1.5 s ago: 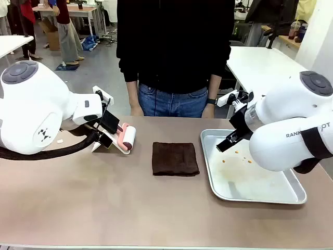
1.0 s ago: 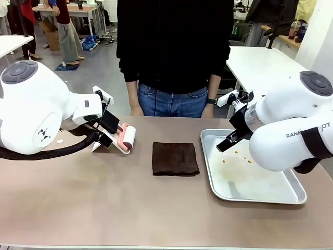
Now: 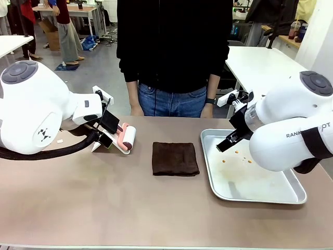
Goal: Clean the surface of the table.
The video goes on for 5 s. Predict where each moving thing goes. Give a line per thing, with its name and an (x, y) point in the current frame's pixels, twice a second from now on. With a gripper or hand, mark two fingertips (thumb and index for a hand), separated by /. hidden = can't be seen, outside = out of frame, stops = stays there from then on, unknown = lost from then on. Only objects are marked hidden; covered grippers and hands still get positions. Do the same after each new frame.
robot's left gripper: (108, 146)/(90, 135) (108, 151)/(90, 143) (59, 119)/(43, 127) outside outside outside outside (17, 72)/(7, 94) (85, 84)/(67, 97) (102, 106)/(82, 116) (103, 113)/(84, 122)
robot's right gripper: (236, 136)/(218, 148) (239, 151)/(220, 155) (260, 137)/(247, 124) (328, 125)/(329, 99) outside outside outside (300, 119)/(290, 96) (239, 123)/(217, 112) (212, 144)/(189, 139) (208, 147)/(187, 142)

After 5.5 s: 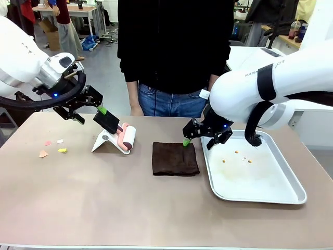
pink lint roller with black handle: (116, 129) (116, 129) (116, 129) (116, 129) (116, 129) (116, 129) (116, 129) (116, 129) (116, 128) (115, 127) (112, 117)
robot's left gripper: (105, 114)/(86, 122) (111, 114)/(93, 124) (115, 114)/(97, 124) (116, 113)/(99, 124) (119, 114)/(101, 125) (117, 115)/(99, 126) (114, 117)/(101, 126) (109, 121)/(106, 124) (110, 119)/(106, 122) (109, 118)/(105, 121) (103, 112)/(100, 115)
robot's right gripper: (207, 148)/(185, 143) (198, 150)/(175, 147) (194, 156)/(171, 154) (197, 158)/(174, 156) (196, 159)/(173, 156) (196, 159)/(173, 156) (194, 160)/(174, 157) (187, 158)/(176, 157) (184, 158)/(179, 157) (183, 157)/(180, 157) (182, 150)/(179, 149)

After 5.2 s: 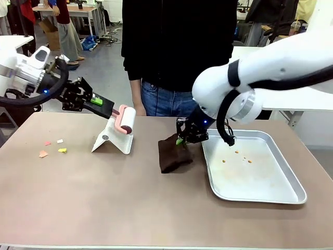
pink lint roller with black handle: (111, 113) (94, 107) (50, 118) (14, 136) (1, 144) (2, 145) (2, 146) (2, 146) (2, 146) (2, 146) (9, 148)
dark brown cloth: (174, 153) (175, 144) (205, 140) (249, 133) (271, 134) stops
hand on the left: (145, 118)/(141, 124) (146, 118)/(142, 124) (146, 118)/(142, 124) (146, 118)/(141, 124) (145, 119)/(141, 124) (144, 119)/(140, 124) (143, 117)/(139, 123) (109, 108)/(98, 118) (88, 108)/(73, 118) (90, 112)/(73, 122) (91, 113)/(74, 123)
robot's left gripper: (102, 104)/(99, 108) (81, 99)/(80, 104) (36, 111)/(37, 116) outside outside outside outside outside outside outside outside
robot's right gripper: (180, 145)/(178, 143) (178, 134)/(177, 132) (204, 129)/(204, 126) (258, 119)/(259, 116) (281, 128)/(282, 125) stops

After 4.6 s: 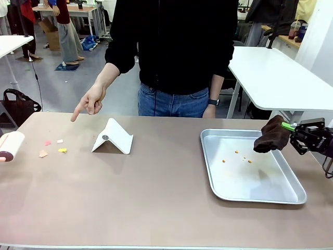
pink lint roller with black handle: (2, 146) (10, 148) (13, 139) (14, 134) (13, 143) (23, 142) (33, 141) (42, 135) (52, 125) (13, 109) (1, 116)
pink paper scrap: (48, 143) (48, 143) (48, 143) (48, 143) (48, 143) hidden hidden hidden (79, 116) (28, 97) (3, 106)
orange paper scrap: (43, 154) (43, 154) (43, 154) (43, 154) (43, 154) hidden hidden hidden (79, 128) (24, 113) hidden
hand on the left: (89, 112)/(72, 121) (91, 113)/(74, 123) (90, 113)/(74, 123) (90, 113)/(74, 122) (93, 113)/(78, 123) (112, 115)/(102, 123) (131, 117)/(125, 124) (137, 123)/(133, 129) (134, 131)/(131, 137) (135, 123)/(131, 129) (140, 120)/(137, 126)
hand on the right: (203, 120)/(207, 126) (203, 121)/(206, 127) (202, 121)/(205, 126) (201, 120)/(204, 126) (199, 120)/(202, 125) (196, 120)/(199, 125) (193, 119)/(196, 125) (195, 123)/(198, 129) (200, 129)/(203, 134) (196, 123)/(199, 129) (199, 120)/(202, 126)
robot's left gripper: outside outside (8, 140)/(8, 144) outside outside outside (15, 138)/(14, 143) (35, 136)/(34, 140) (38, 124)/(38, 129) outside outside

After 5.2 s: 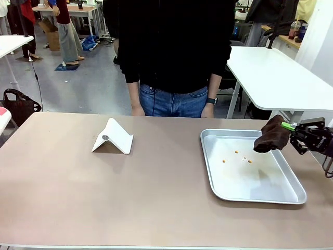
dark brown cloth: (272, 135) (272, 135) (272, 135) (270, 142) (268, 149) (257, 152) (245, 154) (235, 156) (227, 157) (229, 157) (246, 156)
robot's right gripper: (280, 128)/(282, 125) (280, 128)/(282, 125) (280, 128)/(282, 125) (274, 132)/(274, 130) (270, 140)/(268, 139) (264, 148)/(261, 148) (242, 153)/(240, 153) (224, 152)/(222, 151) (213, 155)/(211, 154) (221, 153)/(219, 152) (245, 152)/(243, 151)

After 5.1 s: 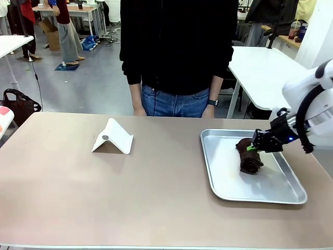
pink lint roller with black handle: (1, 121) (1, 121) (1, 121) (1, 121) (1, 121) (5, 119) (14, 114) (23, 108) (46, 110) (88, 123) (108, 128)
dark brown cloth: (249, 156) (251, 147) (256, 134) (262, 132) (264, 133) (255, 132) (234, 127) (212, 123) (194, 127) (180, 144) (180, 148)
pink paper scrap: (4, 111) (4, 111) (4, 111) (4, 111) (4, 111) (12, 109) (32, 104) (52, 99) (65, 96) hidden hidden
orange paper scrap: (1, 129) (1, 129) (1, 129) (1, 129) (1, 129) (8, 127) (27, 122) (47, 118) (58, 115) hidden hidden
yellow paper scrap: hidden hidden hidden hidden hidden hidden hidden hidden hidden (108, 137) (117, 139)
robot's left gripper: outside outside outside outside outside outside outside outside (30, 90)/(29, 97) (83, 109)/(77, 112) (101, 115)/(96, 117)
robot's right gripper: (250, 152)/(248, 151) (254, 141)/(253, 139) (259, 124)/(260, 121) (268, 122)/(270, 119) (267, 123)/(269, 121) (267, 124)/(269, 121) (267, 124)/(269, 121) (243, 111)/(245, 108) (185, 121)/(184, 118) (175, 138)/(174, 136) (179, 139)/(178, 137)

